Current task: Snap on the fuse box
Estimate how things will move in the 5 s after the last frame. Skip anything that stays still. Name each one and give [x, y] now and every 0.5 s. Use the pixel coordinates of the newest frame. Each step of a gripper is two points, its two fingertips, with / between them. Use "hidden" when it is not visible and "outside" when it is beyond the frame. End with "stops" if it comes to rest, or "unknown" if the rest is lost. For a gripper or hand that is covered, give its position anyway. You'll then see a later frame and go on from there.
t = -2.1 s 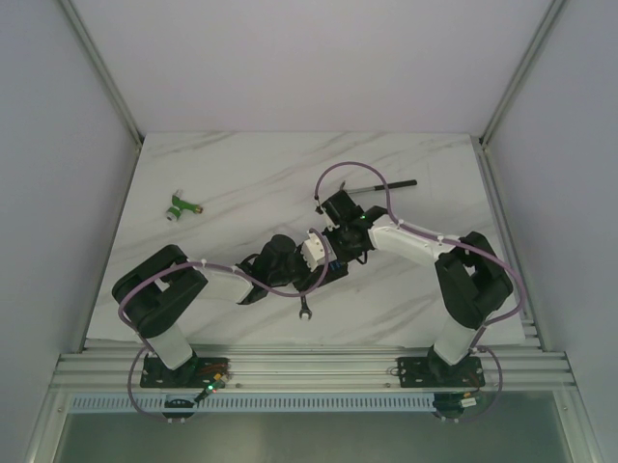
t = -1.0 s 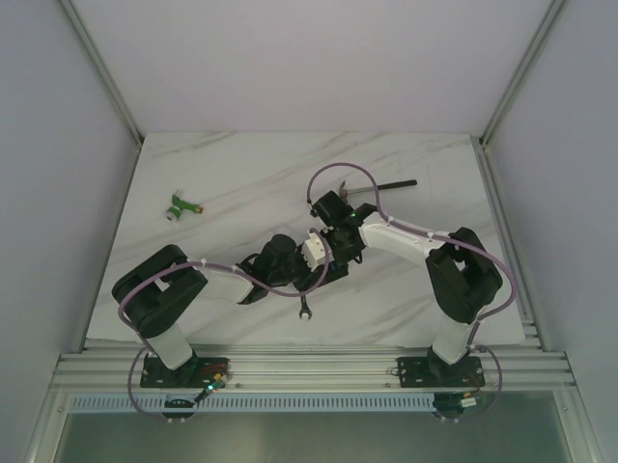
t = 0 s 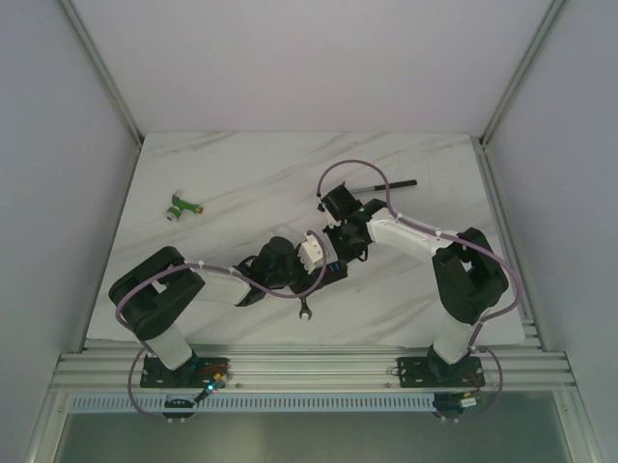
black fuse box base: [329, 274] [329, 274] [329, 274] [329, 274] [329, 275] [327, 275] [325, 271] [323, 260] stops
clear plastic fuse box cover: [295, 237] [295, 237] [295, 237] [295, 237] [295, 237] [295, 237] [295, 238] [293, 239] [289, 244] [285, 249] [281, 256]
robot's left gripper: [313, 270]/[322, 285] [313, 270]/[322, 285] [313, 270]/[322, 285] [313, 270]/[322, 285] [307, 254]/[323, 275] [275, 242]/[301, 252] [264, 243]/[291, 244] [262, 236]/[290, 232] [266, 230]/[293, 224] [262, 236]/[283, 233] [252, 247]/[280, 243]
robot's right gripper: [341, 263]/[342, 263] [343, 265]/[343, 264] [342, 266]/[343, 266] [342, 266]/[342, 266] [340, 258]/[348, 254] [352, 292]/[360, 289] [340, 265]/[348, 262] [348, 243]/[365, 238] [359, 246]/[385, 241] stops

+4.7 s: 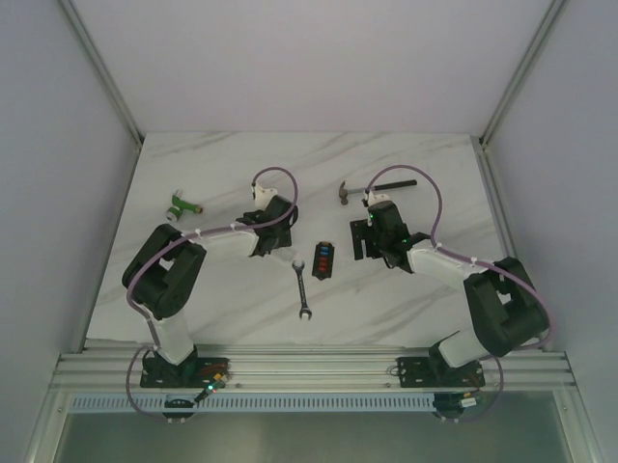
clear plastic fuse box cover: [283, 254] [279, 258] [275, 262] [290, 257] [306, 251] [320, 255] stops
robot's left gripper: [258, 240]/[281, 238] [255, 251]/[282, 245] [262, 255]/[278, 252] [262, 261]/[276, 260] [298, 240]/[312, 240] [318, 244]/[332, 245] [320, 246]/[333, 248] [319, 248]/[333, 250] [320, 248]/[333, 250] [312, 251]/[334, 252] [307, 248]/[326, 248]
robot's right gripper: [356, 248]/[382, 243] [356, 250]/[381, 245] [355, 251]/[380, 245] [364, 246]/[395, 242] [382, 236]/[415, 238] [383, 235]/[416, 238] [382, 239]/[414, 241] [382, 239]/[414, 242] [381, 241]/[413, 243] [380, 242]/[412, 243] [355, 239]/[382, 237]

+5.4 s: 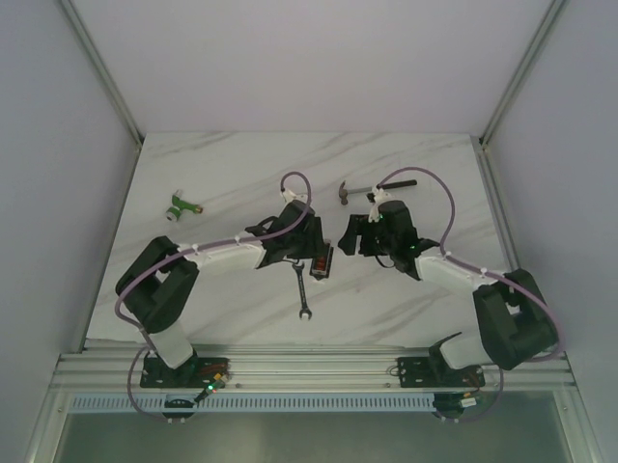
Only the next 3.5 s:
robot's left gripper: [308, 251]/[325, 250] [310, 246]/[321, 245] [318, 246]/[326, 245] [316, 258]/[327, 256] [264, 240]/[289, 233] [173, 237]/[200, 221] [160, 235]/[190, 225] [180, 229]/[210, 226]
robot's right gripper: [340, 243]/[360, 242] [329, 241]/[338, 242] [329, 241]/[333, 242] [332, 239]/[349, 238] [388, 219]/[421, 223] [423, 235]/[455, 243] [424, 223]/[456, 229] [420, 223]/[452, 227]

